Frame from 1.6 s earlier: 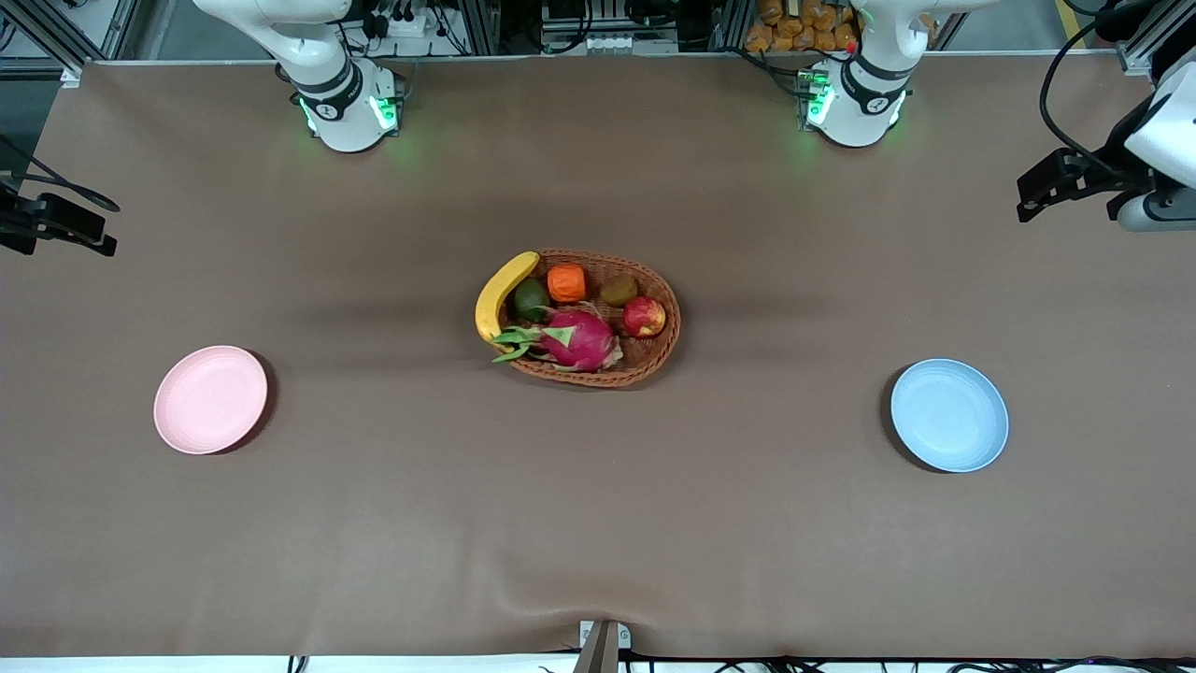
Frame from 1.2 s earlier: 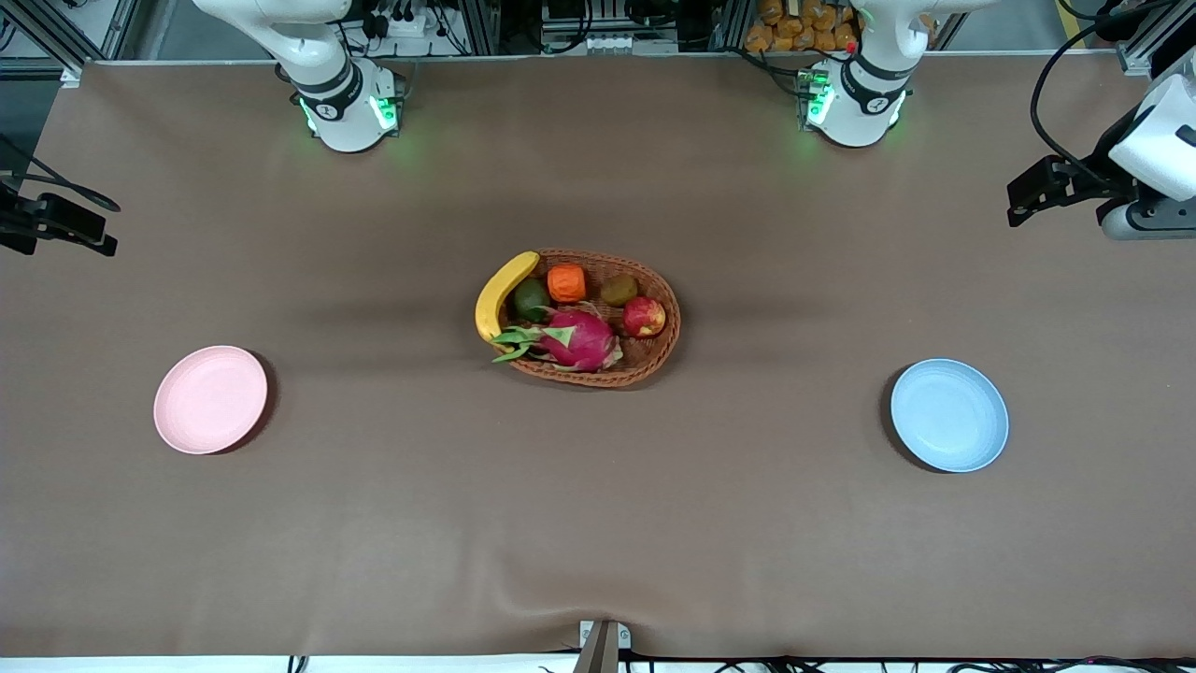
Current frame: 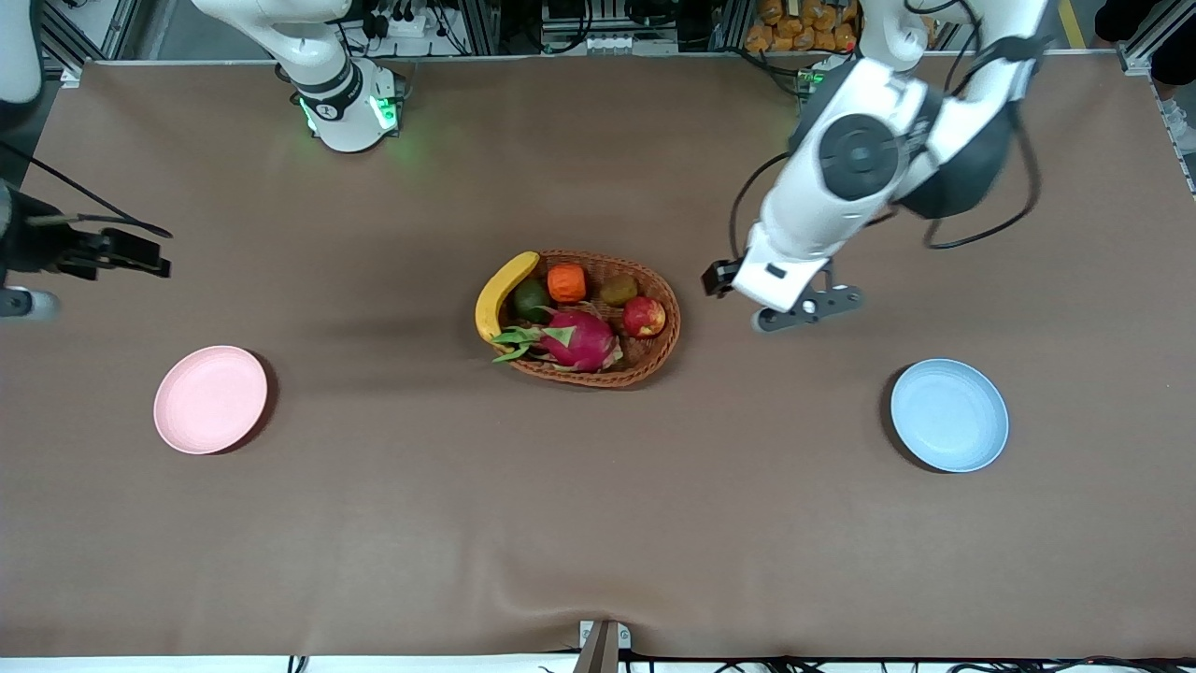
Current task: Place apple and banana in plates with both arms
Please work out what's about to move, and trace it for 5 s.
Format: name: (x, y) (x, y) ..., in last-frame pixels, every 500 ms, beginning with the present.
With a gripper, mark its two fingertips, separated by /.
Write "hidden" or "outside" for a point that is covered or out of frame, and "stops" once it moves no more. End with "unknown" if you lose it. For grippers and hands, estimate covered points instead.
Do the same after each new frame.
red apple: (643, 318) (643, 318) (643, 318) (643, 318) (642, 320) (638, 325) (634, 331) (664, 328) (759, 341) (871, 363) (947, 382)
robot's left gripper: (724, 291)/(783, 276) (684, 309)/(726, 273) (653, 324)/(671, 278) (652, 331)/(655, 283) (648, 340)/(648, 293) (645, 336)/(645, 290) (638, 339)/(638, 307) (654, 345)/(660, 310) (762, 360)/(778, 325) (880, 381)/(905, 354) (948, 394)/(975, 377)
robot's right gripper: (98, 273)/(166, 270) (181, 284)/(244, 275) (237, 266)/(291, 257) (272, 259)/(325, 248) (301, 248)/(350, 235) (304, 252)/(354, 243) (358, 257)/(411, 252) (413, 246)/(466, 250) (434, 265)/(481, 285) (469, 266)/(512, 288) (474, 277)/(515, 299)

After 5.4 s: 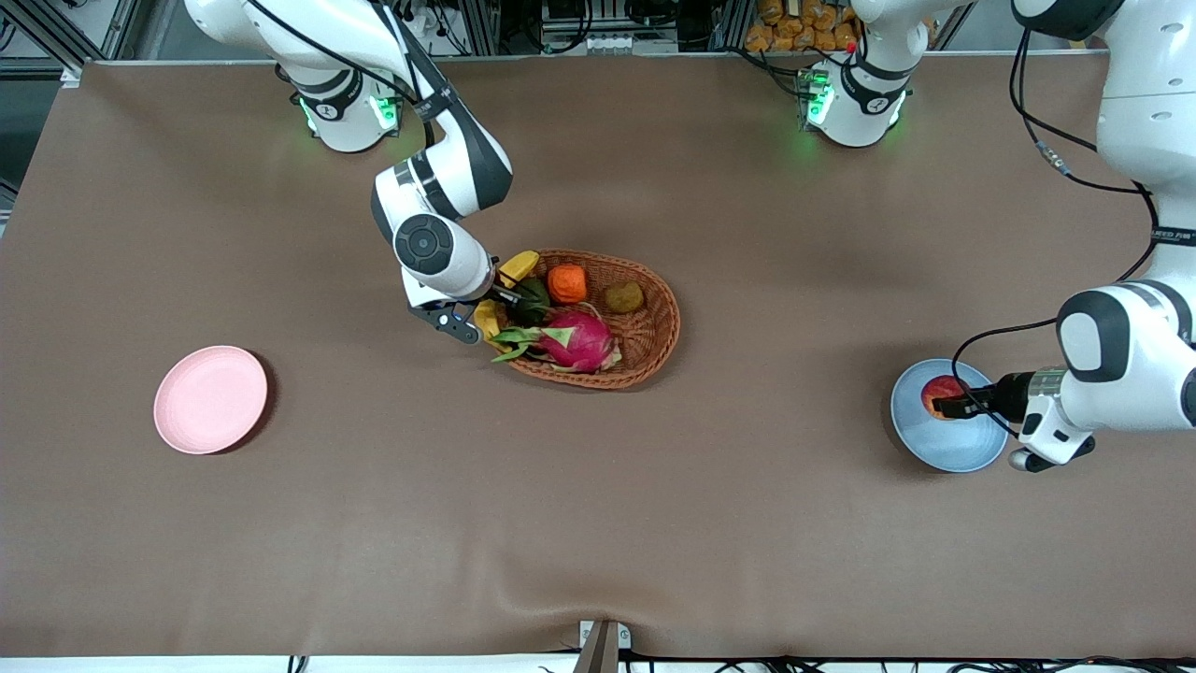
yellow banana: (499, 295) (491, 291) (411, 310) (325, 320) (269, 327) (218, 341) (196, 369) (190, 380) (181, 390) stops
robot's left gripper: (938, 405)/(966, 395) (937, 408)/(983, 401) (952, 352)/(1011, 348) (983, 288)/(1057, 278) (1000, 261)/(1081, 252) (1002, 226)/(1086, 217) (1033, 215)/(1120, 207) (1034, 215)/(1119, 206) (1026, 211)/(1109, 203) (1017, 215)/(1100, 209) (1014, 222)/(1096, 217)
robot's right gripper: (487, 286)/(506, 296) (481, 276)/(500, 285) (402, 305)/(424, 310) (308, 315)/(330, 317) (255, 325)/(278, 328) (201, 334)/(222, 336) (184, 371)/(204, 372) (183, 375)/(203, 376) (164, 380)/(210, 378) (141, 373)/(199, 365) (138, 323)/(202, 313)

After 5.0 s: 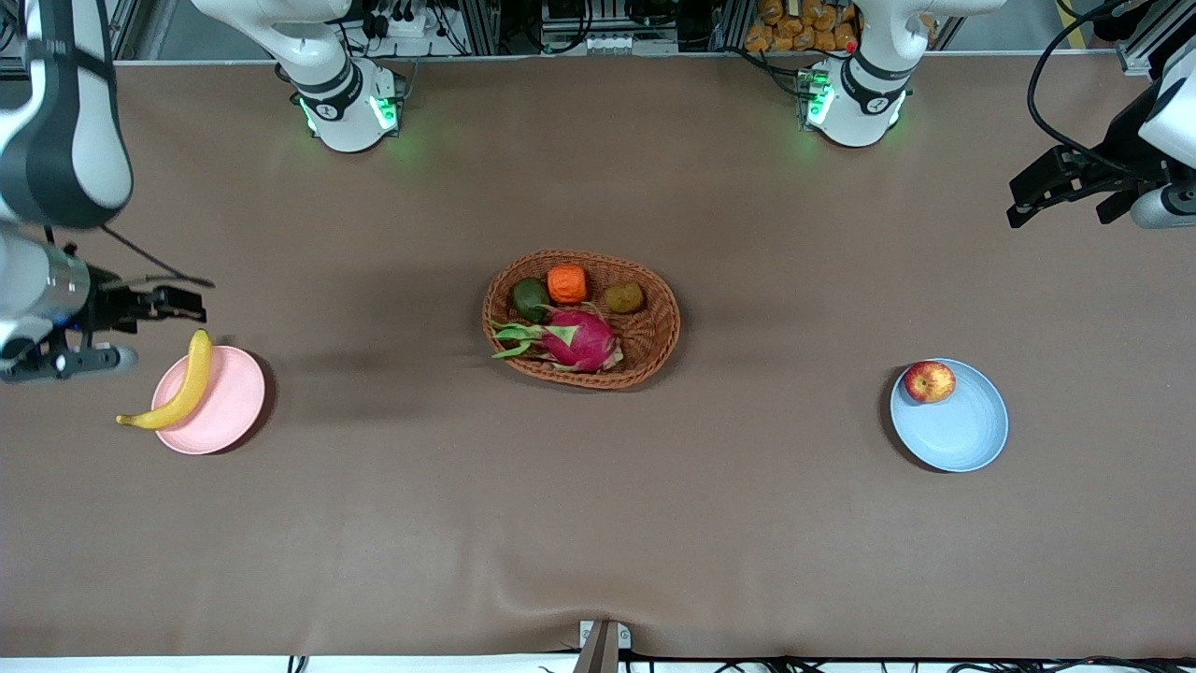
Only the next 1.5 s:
robot's right gripper: (138, 328)/(202, 319) (110, 278)/(179, 272) (52, 247)/(126, 249) (47, 245)/(121, 249)

